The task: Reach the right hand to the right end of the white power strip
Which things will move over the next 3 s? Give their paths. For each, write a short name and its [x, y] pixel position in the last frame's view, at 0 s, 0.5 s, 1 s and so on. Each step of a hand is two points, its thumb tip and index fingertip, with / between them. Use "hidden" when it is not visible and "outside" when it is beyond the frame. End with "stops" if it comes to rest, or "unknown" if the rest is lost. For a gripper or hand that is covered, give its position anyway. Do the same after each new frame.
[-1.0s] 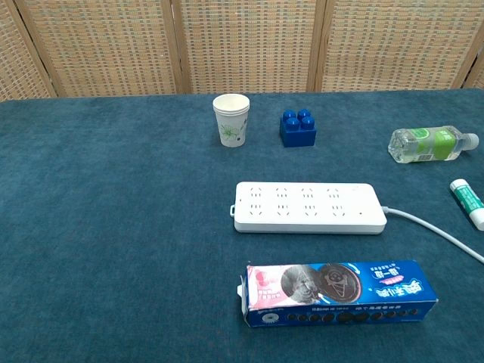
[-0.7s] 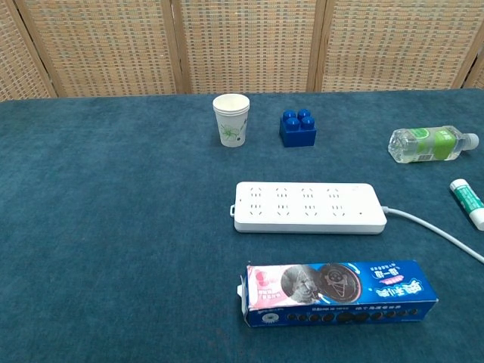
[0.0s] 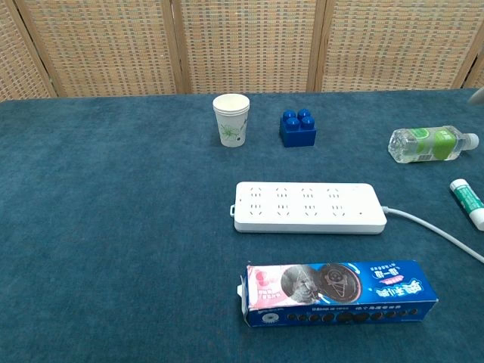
five-fingered robot hand: [482, 113]/[469, 102] [414, 166]/[374, 171] [399, 191]/[365, 200] [392, 194]/[361, 203] [386, 195]/[357, 203] [380, 174]/[349, 182] [465, 87]/[428, 61]

